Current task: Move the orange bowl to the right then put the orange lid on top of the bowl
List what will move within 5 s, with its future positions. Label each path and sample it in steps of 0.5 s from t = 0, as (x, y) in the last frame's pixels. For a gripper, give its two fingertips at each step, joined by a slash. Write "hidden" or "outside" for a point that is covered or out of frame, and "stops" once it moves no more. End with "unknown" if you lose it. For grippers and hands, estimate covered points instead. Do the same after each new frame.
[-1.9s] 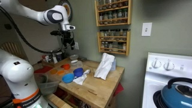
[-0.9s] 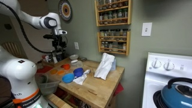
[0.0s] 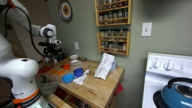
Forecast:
small orange bowl: (54, 72) (54, 72) (54, 72) (54, 72) (54, 72) (55, 69) (59, 68) (64, 69) (67, 70) (68, 70) (69, 70)
gripper: (55, 59)/(47, 58) (55, 63)/(47, 63) (56, 68)/(49, 67) (59, 70)/(52, 70) (58, 71)/(55, 71) (58, 68)/(58, 68) (62, 66)/(62, 66) (66, 68)/(66, 68) (69, 69)/(69, 69) (72, 70)/(71, 70) (68, 67)/(65, 66)

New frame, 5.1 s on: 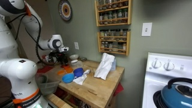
orange lid: (61, 73) (61, 73) (61, 73) (61, 73) (61, 73) (61, 73) (61, 72) (61, 72) (62, 71) (64, 69) (65, 68)
gripper: (67, 66)/(63, 65) (59, 68)/(53, 67) (59, 72)/(53, 71) (62, 73)/(57, 72) (63, 73)/(59, 71) (63, 73)/(59, 71) (64, 73)/(60, 71) (64, 73)/(60, 71) (63, 72)/(59, 70) (65, 69)/(61, 68) (68, 69)/(65, 67)

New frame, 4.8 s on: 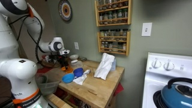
orange lid: (65, 68) (66, 68) (68, 69) stops
gripper: (67, 69)/(63, 68) (69, 69)/(66, 67) (70, 69)/(66, 68) (71, 70)/(67, 68) (71, 70)/(68, 69) (71, 70)/(67, 68) (71, 70)/(68, 68) (71, 70)/(68, 68) (71, 70)/(68, 68) (70, 69)/(67, 67) (70, 70)/(66, 68)

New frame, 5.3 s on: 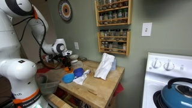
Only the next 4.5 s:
gripper: (70, 69)/(66, 68) (70, 69)/(67, 68) (70, 70)/(67, 68) (71, 70)/(67, 68) (71, 70)/(68, 69) (71, 70)/(68, 69) (71, 70)/(67, 69) (71, 69)/(67, 68) (71, 67)/(67, 65) (65, 58)/(60, 57)

